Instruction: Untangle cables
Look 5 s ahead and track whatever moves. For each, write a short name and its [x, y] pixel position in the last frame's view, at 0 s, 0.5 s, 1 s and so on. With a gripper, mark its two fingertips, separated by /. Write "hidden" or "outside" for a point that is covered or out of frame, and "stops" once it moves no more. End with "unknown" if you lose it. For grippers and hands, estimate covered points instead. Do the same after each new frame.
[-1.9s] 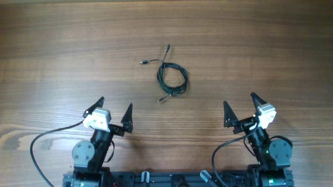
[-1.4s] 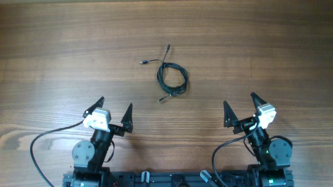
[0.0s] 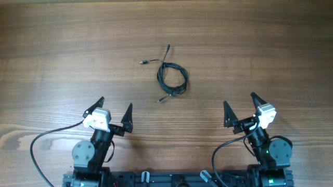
robot's left gripper: [104, 98]/[130, 104] [104, 98]/[130, 104] [104, 98]/[130, 104] [104, 98]/[130, 104] [104, 98]/[130, 104] [113, 98]/[138, 108] [116, 80]/[139, 86] [136, 65]/[156, 65] [138, 67]/[156, 67] [152, 74]/[160, 72] [156, 73]/[162, 71]
robot's right gripper: [225, 102]/[251, 94] [225, 102]/[251, 94] [225, 102]/[251, 94] [225, 102]/[251, 94] [225, 102]/[251, 94] [226, 101]/[250, 94] [215, 109]/[231, 103] [216, 73]/[234, 75] [211, 75]/[227, 78] [220, 74]/[236, 79] [220, 77]/[236, 81]

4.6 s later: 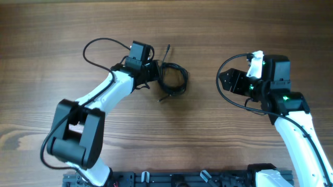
black cable bundle: [171, 77] [170, 75] [169, 73] [169, 74] [171, 78] [172, 82] [173, 90] [170, 106] [170, 105] [173, 104] [184, 103]
robot's left gripper: [153, 73]/[160, 71] [157, 73]/[161, 72] [159, 72]/[159, 71] [163, 72]/[163, 72] [163, 75]/[163, 75] [147, 67]/[147, 67] [131, 72]/[132, 72] [134, 83]/[147, 82] [165, 82]/[173, 83] [173, 87]/[174, 87] [151, 72]/[151, 72]
robot's right gripper: [220, 76]/[236, 80] [220, 77]/[236, 81] [218, 75]/[232, 78] [184, 81]/[196, 80] [174, 88]/[183, 90] [192, 88]/[200, 92] [195, 97]/[198, 97] [190, 93]/[191, 93] [187, 93]/[187, 92] [192, 93]/[192, 93] [206, 87]/[216, 90]

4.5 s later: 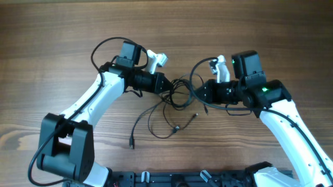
black cable bundle: [174, 104] [185, 103] [190, 103] [190, 103] [192, 104] [191, 110] [191, 114] [188, 97] [182, 77] [175, 76] [168, 76]
robot's left gripper: [172, 87]/[172, 87] [151, 72]/[151, 72] [169, 76]/[175, 76] [188, 93]/[194, 92] [191, 100]/[193, 99] [189, 110]/[197, 110] [198, 94]/[205, 99] [192, 95]/[192, 96] [176, 65]/[176, 65] [167, 63]/[167, 63] [152, 60]/[152, 60]
robot's right gripper: [195, 94]/[196, 94] [203, 87]/[215, 89] [218, 73]/[231, 80] [234, 71]/[247, 80] [234, 73]/[247, 81] [233, 74]/[247, 82] [233, 75]/[247, 82] [230, 72]/[242, 77] [195, 73]/[204, 74] [195, 71]/[198, 72] [185, 71]/[185, 71]

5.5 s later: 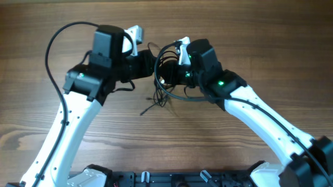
black cable bundle: [162, 77] [158, 72] [158, 75] [169, 78] [176, 84] [178, 87] [182, 88] [183, 87] [188, 84] [190, 78] [181, 80]
robot's left gripper: [159, 62]/[159, 62] [148, 56]/[148, 56] [148, 58]/[148, 58] [127, 64]/[127, 64] [130, 67]/[143, 66] [159, 68]/[167, 72] [173, 71]/[176, 73] [182, 74]/[182, 74] [108, 52]/[108, 52] [51, 59]/[51, 59] [106, 63]/[124, 65]
robot's right gripper: [158, 70]/[158, 70] [157, 73]/[170, 75] [169, 77]/[175, 78] [209, 81]/[209, 82] [192, 73]/[192, 73] [187, 78]/[187, 78] [187, 80]/[188, 80] [192, 83]/[192, 83] [228, 86]/[229, 86] [252, 77]/[253, 78] [206, 70]/[206, 70]

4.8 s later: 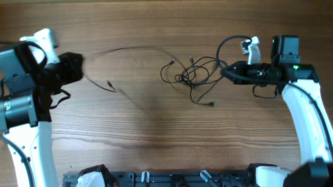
black cable bundle: [184, 75] [176, 88] [180, 91] [179, 91] [166, 87] [158, 80] [160, 82] [168, 85] [176, 86] [182, 84] [182, 88]
robot's left gripper: [78, 59]/[86, 57] [144, 58]/[157, 65] [189, 72]/[197, 79] [191, 78]/[191, 78] [172, 70]/[172, 70] [156, 54]/[156, 54] [150, 52]/[150, 51] [68, 49]/[68, 49] [78, 63]/[93, 56] [160, 65]/[172, 71] [199, 69]/[206, 75]
robot's right gripper: [220, 72]/[220, 72] [206, 73]/[207, 73] [206, 75]/[206, 75] [231, 79]/[231, 79] [203, 65]/[220, 67] [161, 71]/[172, 75] [163, 81]/[163, 81] [231, 86]/[231, 86] [198, 54]/[198, 54] [200, 61]/[200, 61] [201, 62]/[201, 62]

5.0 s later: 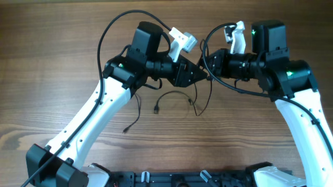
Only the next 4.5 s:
black cable bundle: [182, 88] [185, 88] [172, 87] [165, 94] [166, 101] [166, 101] [165, 100] [161, 95] [148, 84] [143, 87]
robot's left gripper: [199, 69]/[206, 75] [192, 65]/[192, 65] [101, 51]/[101, 51] [97, 58]/[98, 58] [158, 80]/[175, 88] [154, 97]/[165, 103] [156, 97]/[159, 98] [156, 100]/[156, 100] [136, 43]/[136, 43] [136, 45]/[136, 45]
robot's right gripper: [201, 62]/[201, 62] [219, 73]/[219, 73] [226, 74]/[227, 74] [205, 65]/[205, 65] [207, 67]/[213, 68] [208, 68]/[213, 69] [208, 70]/[214, 71] [208, 71]/[214, 72] [181, 55]/[189, 54] [143, 64]/[149, 60]

